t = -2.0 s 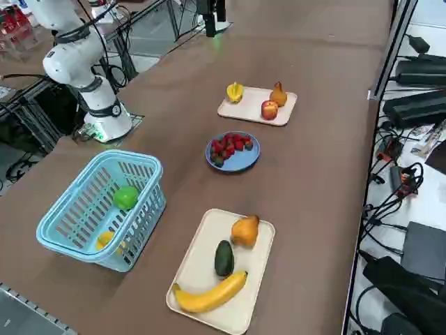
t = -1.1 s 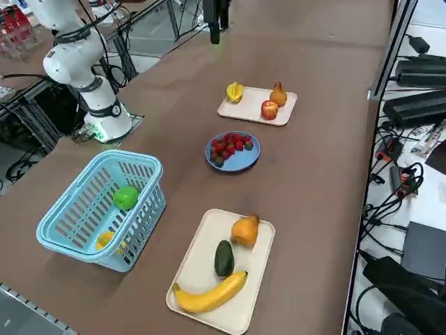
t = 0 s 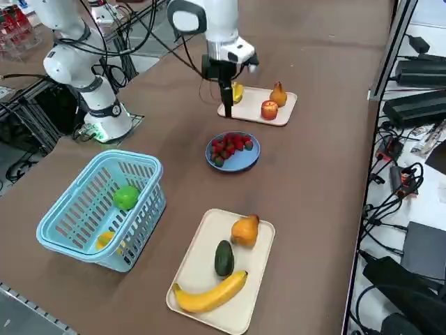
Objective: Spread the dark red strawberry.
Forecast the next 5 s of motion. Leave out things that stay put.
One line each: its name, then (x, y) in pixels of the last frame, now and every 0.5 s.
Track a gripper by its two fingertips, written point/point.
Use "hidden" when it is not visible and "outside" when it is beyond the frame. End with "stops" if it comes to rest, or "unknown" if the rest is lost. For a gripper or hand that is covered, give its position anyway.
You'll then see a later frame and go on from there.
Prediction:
gripper: (228, 116)/(225, 102) (225, 135)/(217, 121) (225, 144)/(214, 132) (225, 148)/(215, 137) (225, 150)/(216, 140) (224, 152)/(215, 142) (224, 152)/(215, 142) (223, 152)/(217, 144) (223, 151)/(218, 146) (221, 151)/(217, 146) (223, 146)/(218, 140)

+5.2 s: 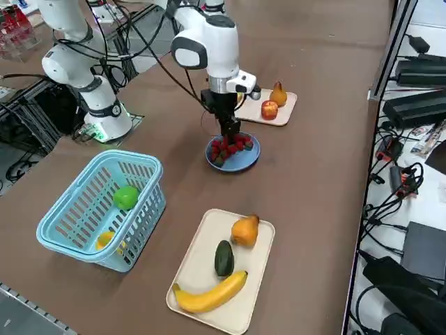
dark red strawberry: (229, 140) (234, 150) (239, 159) (239, 163) stops
gripper: (230, 143)/(225, 137) (241, 158)/(236, 152) (242, 166)/(235, 156) (245, 157)/(235, 140) (251, 132)/(241, 118) (250, 138)/(238, 126) (245, 137)/(232, 126) (244, 138)/(231, 127) (242, 140)/(231, 130) (243, 141)/(232, 132) (241, 142)/(233, 135)

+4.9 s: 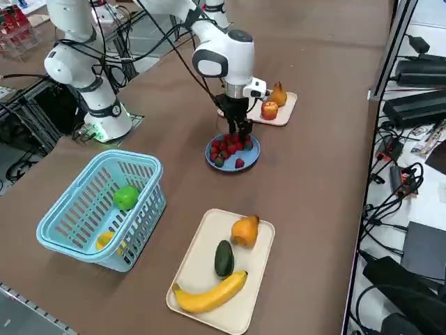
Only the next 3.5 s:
dark red strawberry with green top: (238, 138) (238, 138) (240, 139) (244, 142) (248, 145) (249, 148) (250, 152) (251, 155)
gripper: (241, 142)/(233, 134) (240, 142)/(234, 136) (241, 139)/(235, 134) (247, 139)/(241, 133) (252, 149)/(245, 143) (260, 151)/(247, 136) (254, 108)/(247, 90) (221, 61)/(229, 44)

